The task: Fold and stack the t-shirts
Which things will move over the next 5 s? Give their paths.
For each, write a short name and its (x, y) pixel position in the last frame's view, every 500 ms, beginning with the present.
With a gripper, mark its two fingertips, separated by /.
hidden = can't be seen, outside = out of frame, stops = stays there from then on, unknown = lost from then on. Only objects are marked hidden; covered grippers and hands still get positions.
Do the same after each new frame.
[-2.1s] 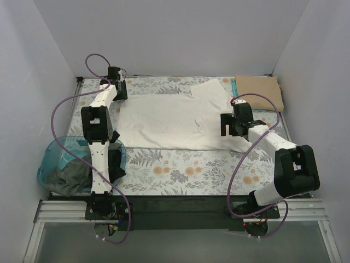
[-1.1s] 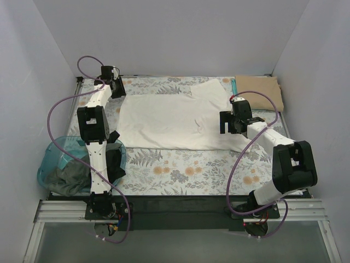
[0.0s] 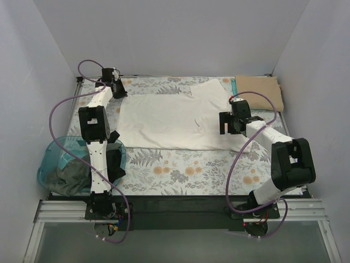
white t-shirt with black print: (183, 119) (183, 119) (183, 119) (183, 119) (183, 119) (183, 120) (183, 120) (183, 122) (183, 125) (184, 130) (184, 131)
robot's left gripper: (127, 96)/(127, 96) (126, 96)/(127, 95) (127, 96)/(128, 96) (128, 97)/(128, 97) (128, 99)/(129, 99) (128, 99)/(129, 99) (128, 104)/(128, 103) (125, 100)/(126, 100) (123, 102)/(124, 102) (121, 110)/(122, 109) (117, 114)/(118, 113)
robot's right gripper: (223, 131)/(240, 130) (214, 101)/(230, 99) (208, 84)/(222, 84) (205, 84)/(219, 85) (210, 87)/(214, 87) (210, 88)/(210, 88) (212, 86)/(212, 86) (215, 94)/(215, 94) (220, 100)/(220, 100) (223, 110)/(223, 110) (226, 123)/(226, 123)

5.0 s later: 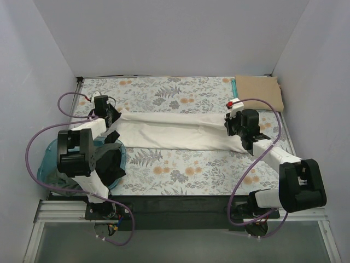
white t-shirt with black print: (184, 131) (184, 132) (184, 132) (184, 133) (184, 140) (184, 140) (184, 140) (183, 141) (183, 141) (183, 142) (181, 138)
robot's left gripper: (117, 114)/(118, 113) (112, 115)/(123, 104) (144, 111)/(157, 103) (144, 121)/(157, 113) (144, 121)/(157, 113) (144, 122)/(157, 114) (144, 122)/(157, 114) (143, 122)/(156, 115) (142, 123)/(156, 115) stops
robot's right gripper: (226, 123)/(226, 123) (219, 136)/(235, 132) (210, 112)/(225, 110) (204, 127)/(217, 125) (201, 142)/(213, 140) (204, 141)/(211, 140) (209, 140)/(209, 140) (199, 148)/(199, 148) (190, 156)/(194, 155) (199, 149)/(216, 149) (212, 141)/(228, 144)

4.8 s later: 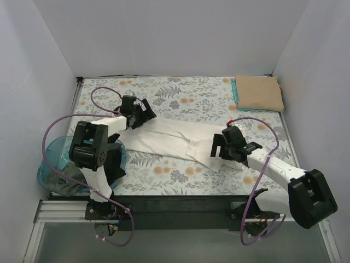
white t-shirt with black print: (183, 142) (177, 133) (182, 134) (188, 138) (188, 138) (188, 138) (188, 138) (188, 140) stops
robot's left gripper: (142, 124)/(156, 116) (143, 132)/(157, 123) (163, 156)/(177, 147) (175, 167)/(193, 161) (149, 176)/(168, 169) (149, 187)/(167, 181) (161, 188)/(169, 186) (163, 193)/(164, 193) (158, 197)/(159, 197) (160, 199)/(166, 198) (164, 201)/(165, 200)
robot's right gripper: (212, 153)/(229, 156) (202, 120)/(217, 121) (189, 94)/(202, 92) (191, 91)/(204, 89) (187, 129)/(202, 124) (178, 181)/(188, 174) (179, 186)/(184, 184) (185, 189)/(185, 189) (185, 194)/(187, 193) (188, 193)/(196, 189) (200, 199)/(210, 196)

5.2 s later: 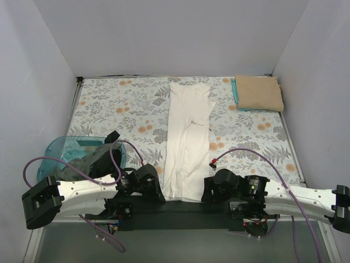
white t-shirt with black print: (188, 141) (188, 141) (189, 135) (189, 124) (189, 121) (189, 120) (189, 119) (189, 119) (189, 119) (190, 121) (188, 133)
robot's left gripper: (164, 201)/(165, 200) (165, 201)/(166, 200) (177, 178)/(178, 178) (175, 141)/(176, 141) (175, 123)/(176, 123) (175, 121)/(176, 121) (166, 123)/(182, 118) (161, 155)/(176, 150) (166, 155)/(172, 153) (171, 153)/(172, 153) (168, 174)/(169, 174)
robot's right gripper: (202, 200)/(212, 197) (205, 198)/(205, 198) (204, 176)/(204, 176) (207, 145)/(207, 145) (206, 131)/(206, 131) (205, 127)/(207, 127) (201, 126)/(214, 123) (205, 154)/(218, 153) (206, 155)/(215, 155) (207, 154)/(207, 154) (209, 172)/(209, 172)

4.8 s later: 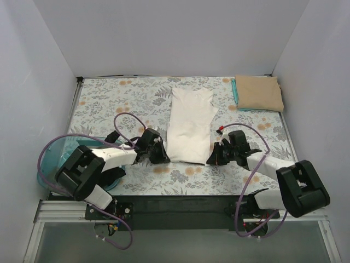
white t-shirt with black print: (190, 126) (183, 147) (183, 136) (183, 127) (181, 120) (181, 118) (181, 117) (181, 117) (181, 117) (179, 117) (177, 117)
robot's left gripper: (169, 161)/(170, 161) (166, 188)/(167, 188) (169, 160)/(170, 160) (162, 120)/(163, 120) (158, 103)/(159, 103) (158, 101)/(159, 101) (151, 103)/(165, 96) (145, 120)/(159, 111) (145, 144)/(159, 135) (146, 150)/(159, 140) (145, 152)/(158, 143)
robot's right gripper: (207, 162)/(207, 162) (209, 181)/(209, 181) (211, 154)/(211, 154) (206, 118)/(206, 118) (200, 100)/(200, 100) (197, 96)/(197, 96) (191, 93)/(204, 94) (196, 117)/(210, 117) (191, 122)/(204, 124) (185, 119)/(192, 120) (188, 119)/(189, 119)

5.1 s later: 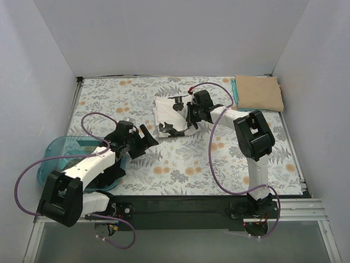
white t-shirt with black print: (177, 117) (203, 108) (224, 95) (236, 87) (240, 82) (245, 81) (251, 86) (255, 87) stops
robot's left gripper: (145, 152)/(158, 143) (140, 156)/(153, 145) (138, 158)/(151, 146) (137, 157)/(150, 145) (136, 156)/(150, 144) (135, 156)/(149, 144) (136, 154)/(151, 142) (136, 154)/(151, 142) (135, 150)/(150, 139) (135, 147)/(150, 136) (130, 146)/(144, 134)
robot's right gripper: (188, 119)/(189, 119) (214, 105)/(215, 104) (237, 84)/(238, 83) (245, 78)/(246, 78) (247, 71)/(248, 71) (254, 72)/(256, 72) (263, 79)/(264, 79) (267, 84)/(275, 82) (261, 85)/(279, 84) (241, 107)/(260, 108) (232, 145)/(249, 146)

